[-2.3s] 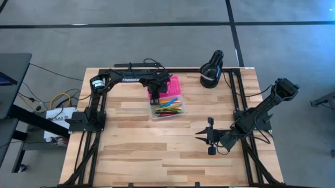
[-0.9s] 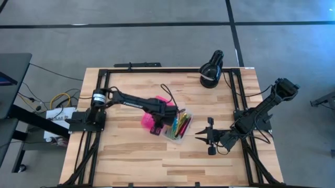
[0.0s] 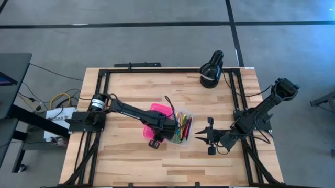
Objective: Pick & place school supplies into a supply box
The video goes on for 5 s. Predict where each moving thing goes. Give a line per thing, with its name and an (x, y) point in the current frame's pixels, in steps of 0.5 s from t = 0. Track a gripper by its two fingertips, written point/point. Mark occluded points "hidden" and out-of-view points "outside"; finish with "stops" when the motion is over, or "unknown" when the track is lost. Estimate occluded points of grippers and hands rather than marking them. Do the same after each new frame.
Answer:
robot's left gripper: (164, 137)/(162, 140) (163, 125)/(162, 128) (147, 112)/(147, 115) (141, 113)/(142, 116) (138, 111)/(139, 113) (136, 113)/(136, 115) (141, 111)/(141, 114) (140, 115)/(139, 117) (144, 115)/(143, 117) (147, 115)/(146, 118) (147, 117)/(146, 121)
robot's right gripper: (195, 137)/(195, 134) (191, 132)/(191, 129) (182, 130)/(182, 127) (177, 130)/(177, 127) (179, 133)/(179, 130) (192, 137)/(192, 134) (199, 135)/(200, 133) (197, 132)/(197, 129) (194, 129)/(194, 126) (192, 126)/(192, 122) (190, 125)/(190, 122)

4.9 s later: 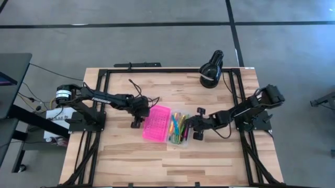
supply box with pink lid: (167, 125) (166, 127) (166, 127) (167, 127) (169, 127) (171, 128) stops
robot's left gripper: (147, 116)/(146, 120) (148, 118)/(147, 122) (148, 117)/(147, 122) (150, 117)/(148, 121) (155, 117)/(154, 122) (164, 120)/(162, 124) (167, 123)/(165, 128) (156, 116)/(155, 121) (154, 115)/(155, 120) (153, 119)/(154, 124) (153, 119)/(154, 124)
robot's right gripper: (190, 125)/(191, 122) (189, 126)/(190, 122) (190, 126)/(190, 122) (190, 126)/(190, 122) (189, 126)/(190, 122) (187, 126)/(187, 123) (184, 124)/(185, 121) (191, 120)/(191, 116) (180, 126)/(181, 122) (178, 125)/(178, 121) (178, 127)/(178, 123)

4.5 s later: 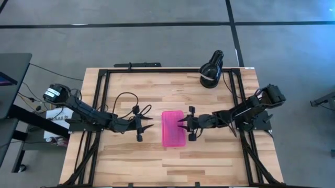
robot's right gripper: (178, 125)/(178, 121) (178, 127)/(178, 123) (176, 126)/(176, 122) (179, 126)/(178, 122) (181, 128)/(181, 124) (185, 131)/(185, 127) (185, 139)/(185, 135) (184, 141)/(183, 137) stops

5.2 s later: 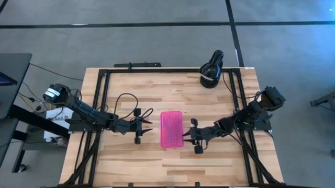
robot's left gripper: (153, 123)/(153, 128) (153, 123)/(153, 128) (153, 124)/(153, 128) (156, 123)/(156, 128) (161, 110)/(160, 115) (144, 103)/(144, 108) (134, 104)/(135, 109) stops
robot's right gripper: (182, 140)/(182, 136) (182, 139)/(182, 135) (182, 139)/(182, 135) (180, 136)/(180, 131) (184, 122)/(184, 118) (189, 113)/(189, 109) (189, 110)/(189, 105) (191, 110)/(191, 105) (203, 106)/(203, 102) (207, 107)/(207, 103) (208, 109)/(209, 104)

